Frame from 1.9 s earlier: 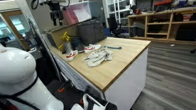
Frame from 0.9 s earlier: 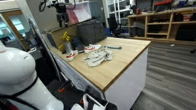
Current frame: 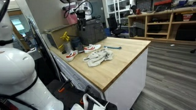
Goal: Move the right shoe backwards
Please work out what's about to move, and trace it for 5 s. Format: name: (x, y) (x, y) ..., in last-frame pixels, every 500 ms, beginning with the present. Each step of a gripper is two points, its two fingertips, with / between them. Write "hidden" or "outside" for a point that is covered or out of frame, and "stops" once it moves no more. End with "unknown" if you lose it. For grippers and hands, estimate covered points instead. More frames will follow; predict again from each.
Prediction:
gripper: (84, 31)/(80, 31) (87, 35)/(84, 35) (88, 41)/(85, 40) (90, 45)/(87, 45) (92, 47)/(89, 46) (91, 45)/(88, 44) (90, 44)/(87, 44) (91, 48)/(89, 48) (91, 50)/(88, 50) (91, 51)/(88, 51) (89, 49)/(88, 49)

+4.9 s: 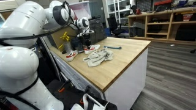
white and red sneaker: (92, 49) (92, 49) (92, 49) (91, 49) (91, 50) (89, 49) (81, 49) (75, 53) (70, 58) (75, 57) (77, 56)
gripper: (89, 49)/(88, 49) (88, 47)/(88, 47) (89, 48)/(87, 48) (90, 50)/(87, 50) (90, 52)/(89, 52) (88, 50)/(88, 50) (80, 49)/(80, 49) (71, 54)/(71, 54) (69, 58)/(68, 58) (75, 57)/(75, 57) (77, 57)/(77, 57)

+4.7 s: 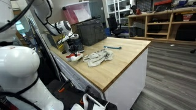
white and red sneaker: (76, 57) (77, 56) (78, 55) (78, 55) stops
gripper: (76, 56)/(76, 57) (77, 56)/(77, 57) (77, 57)/(77, 57) (77, 56)/(77, 56) (78, 55)/(77, 55) (80, 53)/(77, 53) (85, 46)/(81, 46) (84, 48)/(83, 47) (85, 51)/(86, 49) (83, 54)/(86, 52) (83, 54)/(85, 53)

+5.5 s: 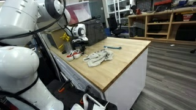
white and red sneaker: (71, 56) (69, 56) (67, 56) stops
gripper: (83, 54)/(83, 54) (82, 56)/(83, 54) (77, 57)/(79, 56) (64, 50)/(67, 49) (63, 46)/(65, 46) (65, 45)/(67, 45) (67, 49)/(68, 50) (72, 54)/(73, 53) (75, 55)/(75, 55) (78, 56)/(78, 56) (79, 54)/(79, 54)

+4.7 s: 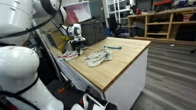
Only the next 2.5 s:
gripper: (79, 55)/(79, 55) (79, 54)/(79, 54) (77, 50)/(77, 50) (83, 39)/(83, 38) (82, 33)/(82, 33) (85, 28)/(83, 30)

